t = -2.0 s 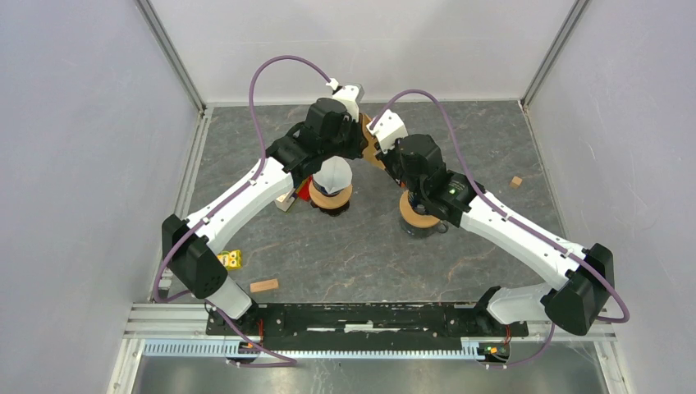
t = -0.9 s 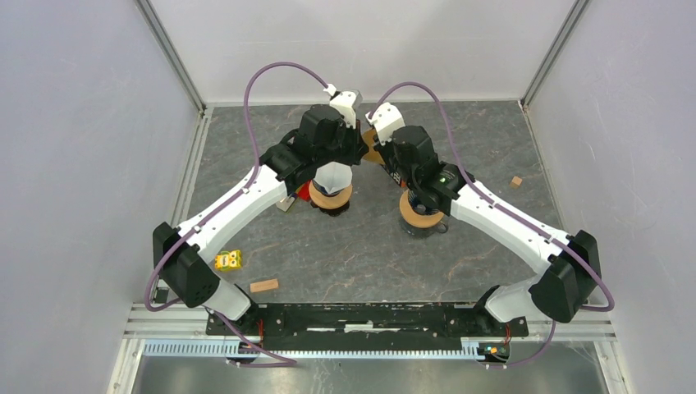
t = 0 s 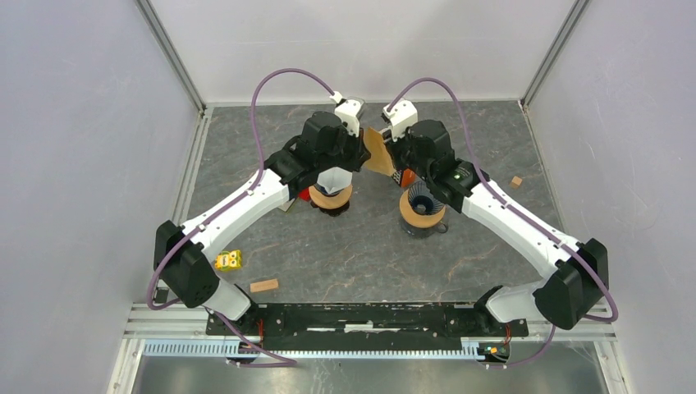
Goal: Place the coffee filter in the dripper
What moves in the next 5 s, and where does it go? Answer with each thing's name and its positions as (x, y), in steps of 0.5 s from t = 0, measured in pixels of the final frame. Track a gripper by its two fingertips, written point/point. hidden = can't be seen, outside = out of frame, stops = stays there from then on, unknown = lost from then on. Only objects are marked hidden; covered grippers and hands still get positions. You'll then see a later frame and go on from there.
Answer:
brown paper coffee filter: (376, 152) (387, 159) (409, 175) (418, 192) stops
robot's left gripper: (370, 154)/(370, 154) (379, 162)/(379, 162) (409, 181)/(409, 181) (412, 193)/(412, 193) (412, 201)/(412, 201) stops
robot's right gripper: (388, 146)/(395, 142) (400, 153)/(413, 144) (421, 178)/(434, 164) (428, 199)/(440, 184) (427, 206)/(440, 190) (429, 203)/(443, 183) (431, 203)/(442, 179) (435, 216)/(437, 189) (422, 229)/(417, 199) (426, 236)/(421, 208) (425, 222)/(424, 210)

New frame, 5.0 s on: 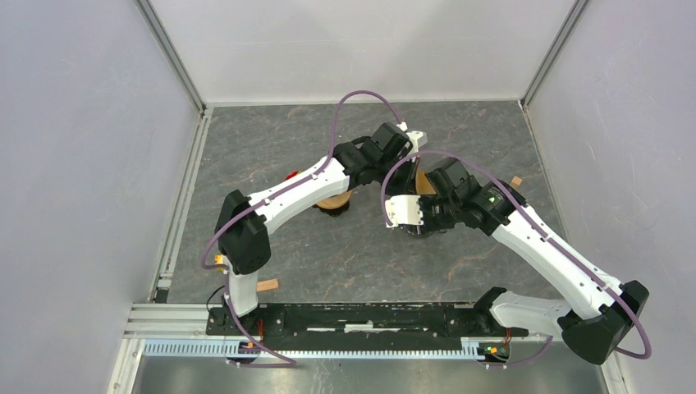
robot's left gripper: (417, 200)/(417, 200) (417, 200)/(417, 200) (417, 201)/(417, 201) (418, 200)/(418, 200) (418, 199)/(418, 199) (419, 199)/(419, 199) (419, 199)/(419, 199) (418, 202)/(418, 202) (418, 202)/(418, 202) (414, 197)/(419, 198) (408, 187)/(421, 191)

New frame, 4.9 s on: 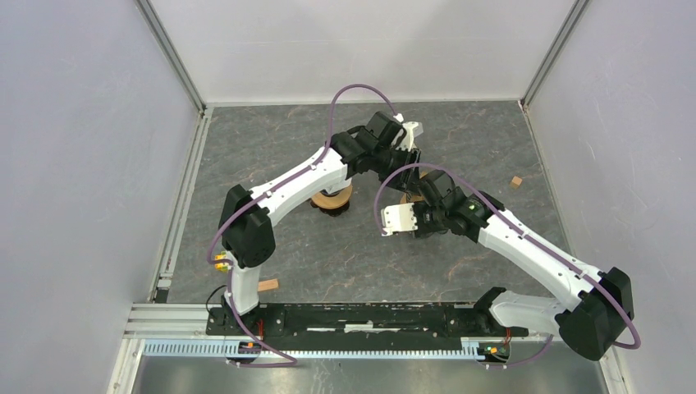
robot's left gripper: (409, 190)/(420, 193) (403, 176)/(420, 184) (402, 177)/(421, 187) (405, 176)/(425, 187) (399, 172)/(419, 185) (390, 165)/(410, 178) (384, 165)/(405, 178) (384, 173)/(404, 186) (388, 168)/(408, 181) (382, 160)/(402, 172) (390, 158)/(409, 169)
robot's right gripper: (424, 216)/(424, 215) (425, 216)/(424, 215) (426, 219)/(425, 216) (428, 220)/(426, 206) (427, 224)/(424, 206) (428, 227)/(425, 211) (427, 228)/(424, 210) (426, 221)/(423, 200) (429, 221)/(425, 199) (423, 226)/(418, 197) (425, 225)/(419, 196)

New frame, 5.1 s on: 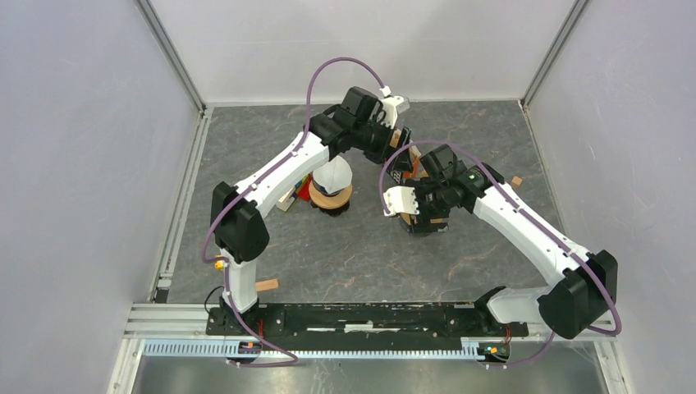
robot's left gripper: (394, 160)/(412, 170) (404, 169)/(422, 178) (402, 170)/(420, 180) (402, 174)/(421, 187) (401, 178)/(419, 191) stops
robot's right gripper: (425, 226)/(419, 197) (427, 228)/(421, 199) (429, 226)/(424, 196) (430, 230)/(425, 201) (431, 237)/(426, 209) (430, 238)/(426, 211) (429, 237)/(424, 209) (430, 237)/(425, 210) (430, 239)/(424, 211) (431, 236)/(425, 207) (427, 232)/(424, 203)

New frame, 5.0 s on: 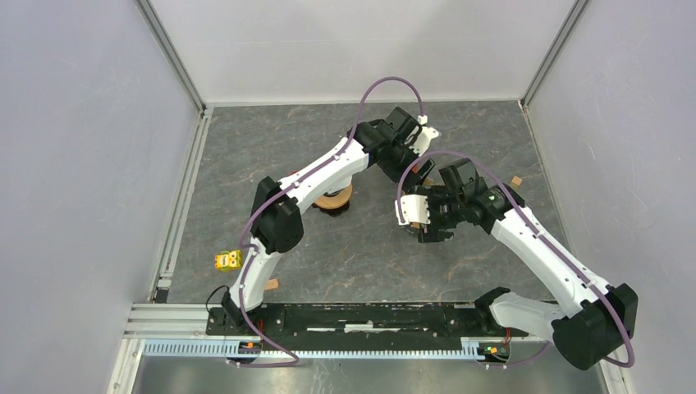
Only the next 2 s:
robot's left gripper: (399, 176)/(417, 193) (400, 172)/(419, 189) (398, 160)/(417, 178) (343, 123)/(367, 134) (275, 128)/(306, 137)
robot's right gripper: (427, 233)/(424, 203) (428, 235)/(425, 205) (429, 226)/(428, 195) (424, 180)/(440, 148) (431, 133)/(463, 111)

